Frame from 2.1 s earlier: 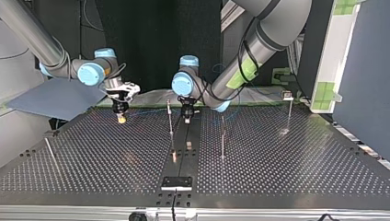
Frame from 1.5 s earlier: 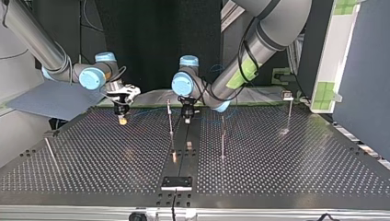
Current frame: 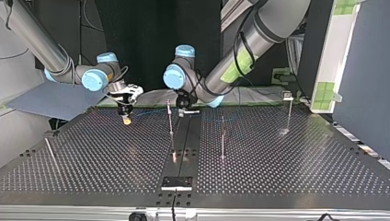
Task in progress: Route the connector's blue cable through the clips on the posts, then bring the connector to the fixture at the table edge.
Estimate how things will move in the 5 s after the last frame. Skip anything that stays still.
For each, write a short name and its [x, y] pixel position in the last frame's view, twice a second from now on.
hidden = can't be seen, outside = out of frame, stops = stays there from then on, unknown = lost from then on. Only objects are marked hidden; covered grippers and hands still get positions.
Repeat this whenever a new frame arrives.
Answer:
blue cable: [222, 104] [221, 104] [220, 103] [220, 103] [220, 103] [220, 103] [220, 103] [219, 102] [214, 102] [205, 103] [193, 104]
small cable connector: [127, 121] [128, 121] [129, 120] [129, 120] [129, 120] [129, 120] [129, 119] [126, 118] [115, 118] [90, 120] [59, 125]
robot's left gripper: [183, 112] [178, 107] [174, 96] [173, 96] [173, 95] [172, 91] [181, 94] [188, 87] [197, 76] [206, 67] [218, 57]
robot's right gripper: [129, 119] [131, 118] [131, 118] [131, 118] [131, 117] [132, 117] [132, 117] [130, 115] [118, 115] [97, 118] [58, 123]

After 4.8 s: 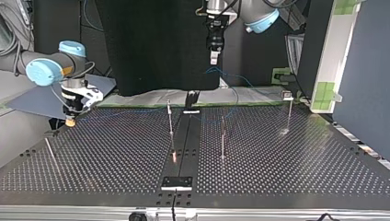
blue cable: [197, 103] [187, 105] [182, 106] [183, 104] stops
small cable connector: [71, 123] [42, 129] [31, 130] [37, 125] [37, 126] [41, 128] [46, 129] [47, 131] stops
robot's left gripper: [213, 61] [220, 52] [220, 50] [220, 50] [221, 50] stops
robot's right gripper: [75, 120] [45, 127] [36, 128] [42, 121] [41, 123] [43, 127] [50, 126] [49, 129] [53, 130] stops

